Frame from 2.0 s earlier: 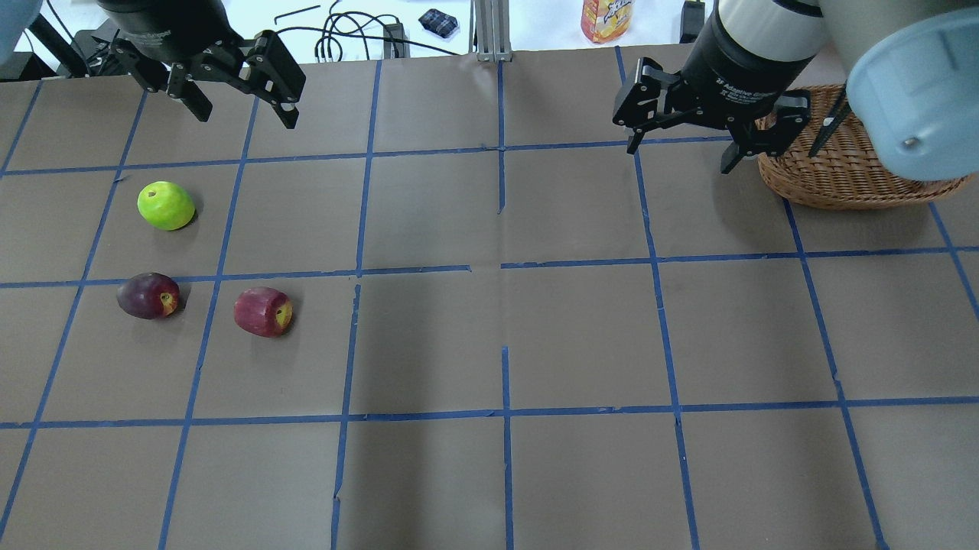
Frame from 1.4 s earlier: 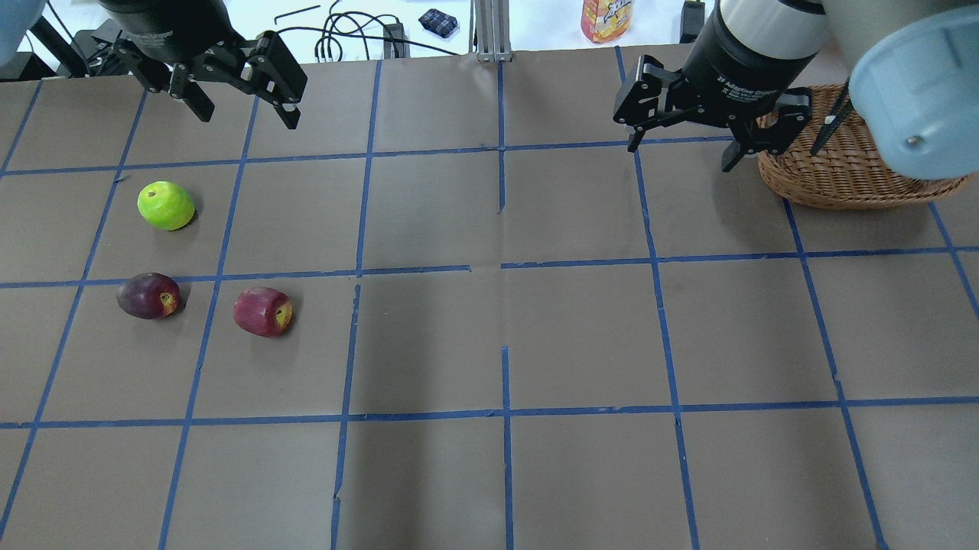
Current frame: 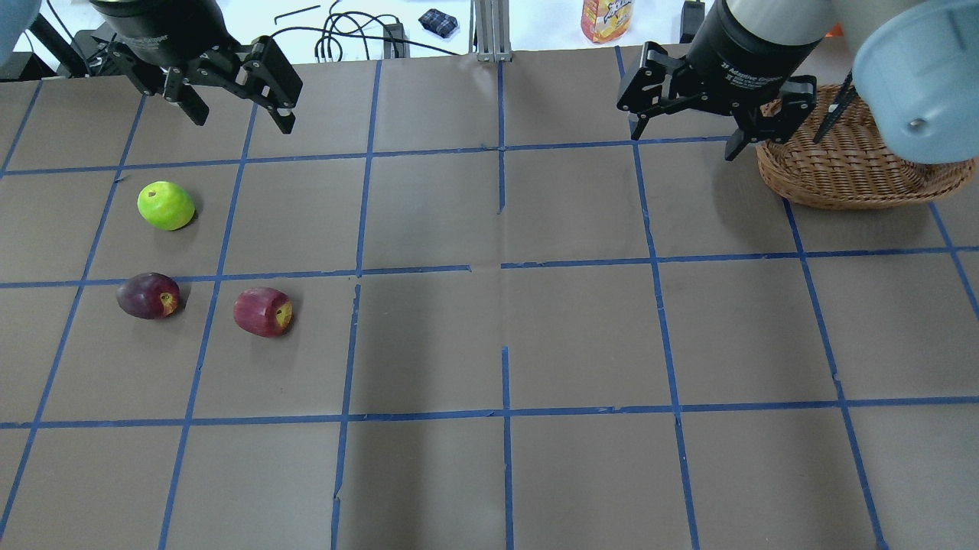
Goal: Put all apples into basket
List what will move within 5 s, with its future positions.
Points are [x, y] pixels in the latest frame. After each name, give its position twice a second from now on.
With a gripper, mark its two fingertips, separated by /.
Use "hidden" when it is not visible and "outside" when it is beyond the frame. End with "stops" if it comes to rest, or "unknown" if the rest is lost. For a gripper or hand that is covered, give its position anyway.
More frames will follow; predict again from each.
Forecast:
red apple: [263, 312] [263, 312] [263, 312] [263, 312] [263, 312] [262, 306] [330, 285] [411, 293] [495, 310] [538, 319] [538, 319]
robot's left gripper: [208, 119]/[287, 127] [179, 134]/[249, 148] [180, 203]/[234, 217] [219, 260]/[267, 276] [238, 294]/[285, 310] [246, 294]/[280, 305] [289, 271]/[326, 277] [441, 288]/[481, 284] [505, 315]/[544, 308] [487, 278]/[540, 262] [373, 243]/[425, 231]

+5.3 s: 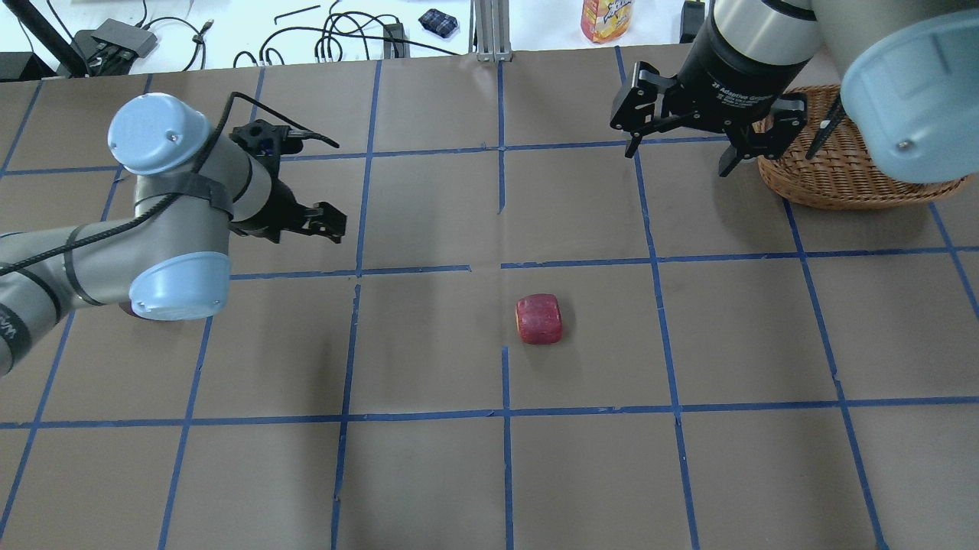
red apple: [538, 319] [538, 319] [538, 319] [538, 319] [538, 319] [538, 319] [543, 315] [635, 244] [755, 155] [849, 127] [868, 124]
dark purple apple: [148, 296] [148, 296] [148, 296] [148, 296] [148, 296] [139, 303] [139, 300] [156, 285] [184, 266] [343, 261] [475, 282]
robot's left gripper: [286, 237]/[341, 236] [128, 250]/[188, 253] [93, 261]/[148, 268] [106, 264]/[157, 269] [112, 287]/[166, 276] [103, 301]/[155, 284] [106, 305]/[157, 287] [116, 303]/[162, 288] [158, 267]/[207, 260] [315, 252]/[366, 247] [464, 285]/[514, 268]
robot's right gripper: [633, 151]/[717, 169] [623, 157]/[704, 173] [565, 210]/[633, 216] [542, 253]/[604, 253] [512, 274]/[570, 273] [515, 314]/[569, 308] [522, 323]/[563, 318] [564, 234]/[606, 232] [723, 157]/[767, 155] [823, 122]/[868, 120] [876, 114]/[923, 114]

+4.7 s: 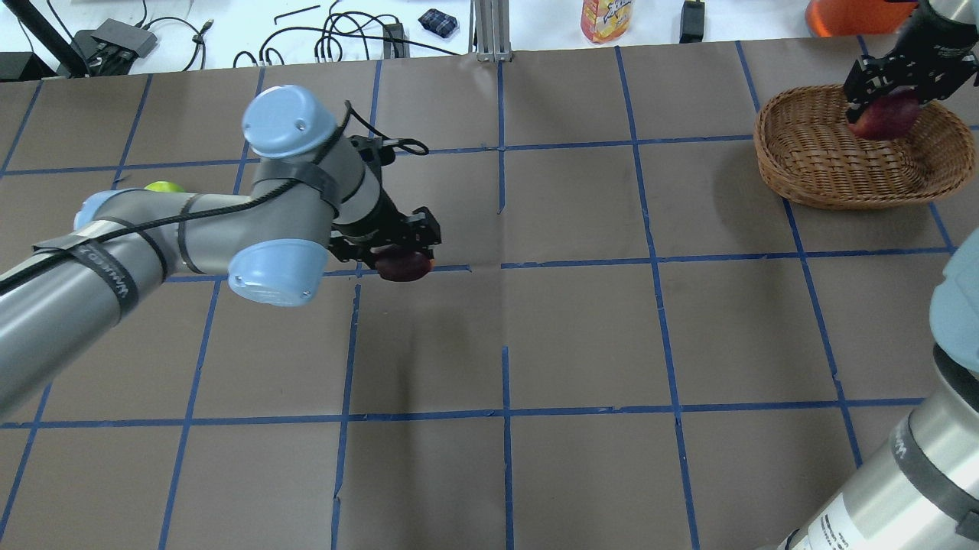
red apple: [884, 116] [859, 128] [857, 124] [860, 117] hidden [861, 115] stops
dark purple apple: [402, 260] [518, 296] [544, 314] [544, 345] [540, 374] [540, 367] [540, 362] [540, 367] [540, 370] [539, 372] [559, 350]
green apple: [165, 205] [165, 205] [165, 205] [165, 205] hidden [165, 205] [165, 205] [165, 205] [167, 201] [184, 188] [241, 182]
robot's left gripper: [377, 263]/[428, 253] [500, 301]/[549, 284] [515, 301]/[568, 284] [451, 239]/[502, 218] [326, 211]/[377, 195] [214, 208]/[269, 211] [117, 202]/[166, 215] [121, 188]/[163, 202] [153, 192]/[189, 199] [173, 169]/[208, 176] [211, 163]/[250, 169]
robot's right gripper: [851, 118]/[896, 117] [876, 111]/[934, 111] [844, 129]/[902, 132] [696, 129]/[750, 128] [544, 197]/[603, 196] [517, 252]/[579, 253] [523, 295]/[580, 311] [513, 324]/[568, 342] [516, 337]/[572, 352] [514, 352]/[571, 366] [521, 358]/[574, 368]

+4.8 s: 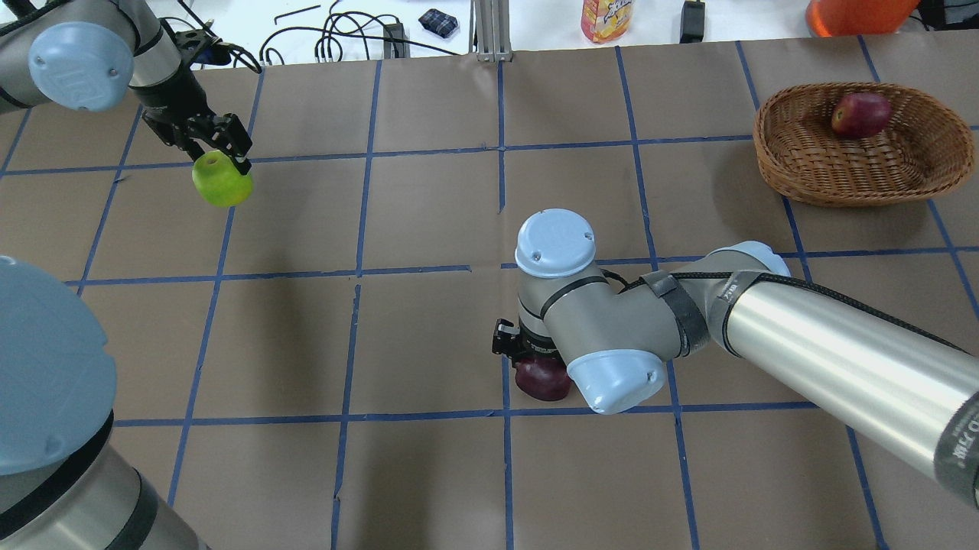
dark purple apple: [543, 374] [590, 302] [704, 208] [811, 145] [830, 141] [825, 158] [826, 168] [826, 168] hidden [826, 168] [826, 168]
green apple: [222, 179] [277, 190] [393, 220] [507, 267] [551, 290] [554, 292] [554, 292] [554, 292] [553, 292] [551, 293] [554, 284]
robot's left gripper: [205, 163]/[244, 169] [243, 172]/[284, 171] [369, 212]/[415, 204] [503, 261]/[549, 252] [521, 275]/[566, 262] [450, 197]/[507, 183] [228, 158]/[296, 160] [177, 156]/[256, 155] [207, 155]/[287, 155] stops
robot's right gripper: [520, 362]/[574, 374] [537, 318]/[593, 322] [666, 202]/[722, 195] [801, 140]/[850, 123] [824, 133]/[872, 112] [815, 132]/[864, 117] [654, 138]/[713, 139] [527, 201]/[586, 206] [520, 257]/[575, 258] [523, 287]/[578, 288] [530, 286]/[580, 288]

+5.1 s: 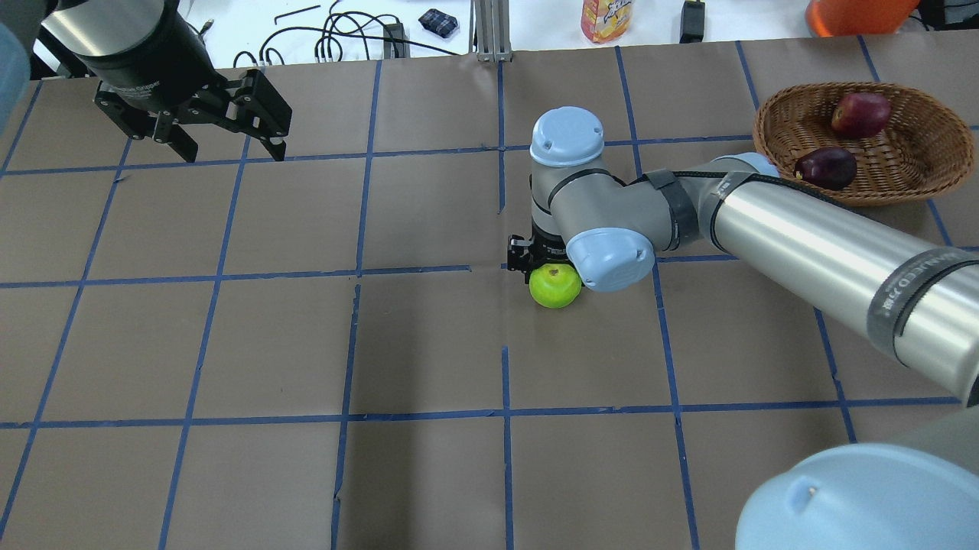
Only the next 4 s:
green apple: [555, 281] [637, 178] [775, 120] [859, 113] [881, 126] [877, 143] [873, 154] stops
robot's left gripper: [199, 155]/[280, 154] [200, 155]/[281, 153] [201, 155]/[281, 153] [201, 153]/[281, 151] [199, 149]/[280, 146] [197, 145]/[278, 142] [193, 137]/[275, 134] stops
robot's right gripper: [532, 277]/[581, 279] [596, 177]/[647, 175] [747, 131]/[790, 110] [847, 116]/[881, 86] [884, 121]/[921, 89] [867, 109]/[919, 87] [705, 118]/[781, 104] [626, 132]/[710, 119] [622, 118]/[710, 116]

